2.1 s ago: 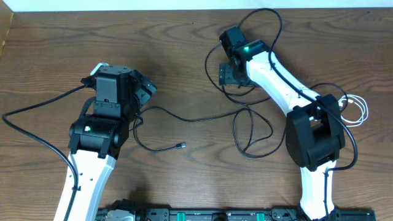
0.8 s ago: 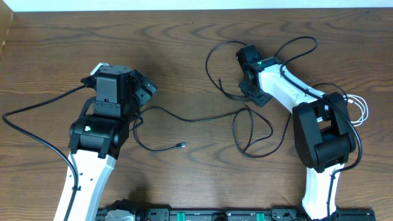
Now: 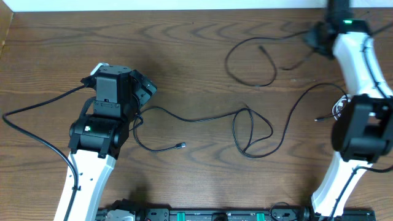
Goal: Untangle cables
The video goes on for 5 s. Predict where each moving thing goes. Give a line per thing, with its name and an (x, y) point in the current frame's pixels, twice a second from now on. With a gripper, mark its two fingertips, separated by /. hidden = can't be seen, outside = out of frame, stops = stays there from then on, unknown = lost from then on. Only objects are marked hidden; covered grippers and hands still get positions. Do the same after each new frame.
short black cable: (269, 59) (301, 56) (287, 50) (273, 49) (275, 52) stops
coiled white cable: (350, 110) (350, 110) (350, 110) (350, 110) (350, 110) (350, 110) (350, 111) (365, 115) (386, 120) (392, 124) hidden
robot's right gripper: (320, 44)/(320, 44) (372, 57)/(372, 57) (315, 33)/(315, 33) (307, 49)/(312, 52) (337, 51)/(363, 69) (366, 99)/(379, 110) (356, 120)/(369, 132) (369, 121)/(369, 121) outside outside (360, 45)/(383, 64)

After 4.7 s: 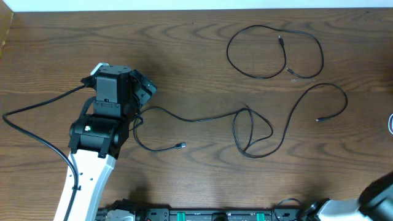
long black cable: (244, 123) (244, 123) (244, 123) (244, 123) (244, 123) (246, 122) (253, 120) (269, 116) (280, 116) (285, 116) (284, 109)
robot's left gripper: (126, 99)/(146, 77) (126, 97)/(146, 76) (126, 98)/(146, 77) (119, 141)/(141, 120) (133, 159)/(150, 138) (144, 151)/(149, 145) (162, 130)/(162, 129) (227, 94)/(228, 94) (270, 110)/(271, 110) (287, 115)/(293, 116) (272, 123)/(296, 132)
robot's right gripper: outside (322, 51)/(345, 65) (314, 65)/(339, 77) (322, 73)/(352, 84) (322, 74)/(352, 85) (322, 75)/(352, 86) (322, 75)/(352, 86) (321, 75)/(352, 87) (321, 76)/(351, 88) stops

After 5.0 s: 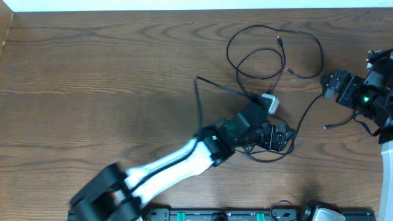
long black cable: (284, 109) (284, 109) (284, 109) (285, 109) (288, 109) (293, 115) (292, 125) (292, 129) stops
robot's left gripper: (272, 123)/(296, 132) (214, 103)/(245, 110) (153, 96)/(186, 91) (145, 104)/(178, 100) stops
robot's right gripper: (321, 78)/(351, 90) (297, 78)/(323, 86) (276, 67)/(298, 73) (267, 65)/(275, 68) (275, 67)/(275, 67) (331, 98)/(331, 98) (329, 134)/(329, 134) (315, 136)/(332, 150) (290, 119)/(310, 125) (249, 147)/(266, 138) (244, 158)/(253, 154)

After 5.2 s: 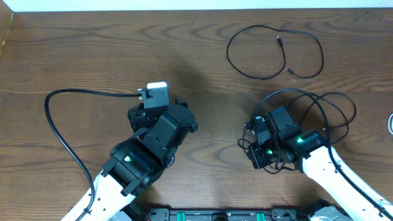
long black cable: (295, 130) (301, 116) (314, 117) (312, 119) (308, 120) stops
robot's right gripper: (249, 155)/(249, 155) (285, 101)/(285, 101) (277, 119)/(277, 119) (287, 110)/(301, 117) (272, 72)/(301, 86) (303, 9)/(342, 11) (301, 50)/(348, 40) (334, 84)/(388, 80) (323, 114)/(375, 103) (328, 166)/(385, 146) (356, 219)/outside

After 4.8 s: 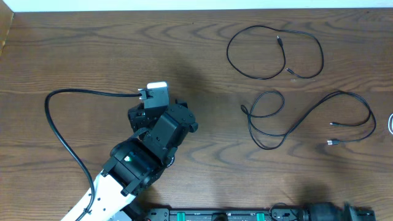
robot's right gripper: (349, 202)/outside outside outside (321, 150)/(381, 139) (293, 125)/(336, 113) (282, 124)/(318, 114) (284, 127)/(318, 120) (289, 125)/(324, 120) (295, 123)/(330, 122) stops

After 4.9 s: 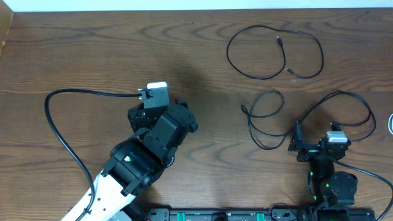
robot's left gripper: (145, 105)/(178, 101) (133, 113)/(166, 108) (104, 133)/(132, 120) (97, 150)/(121, 135) (103, 132)/(127, 121) (116, 125)/(145, 125) stops

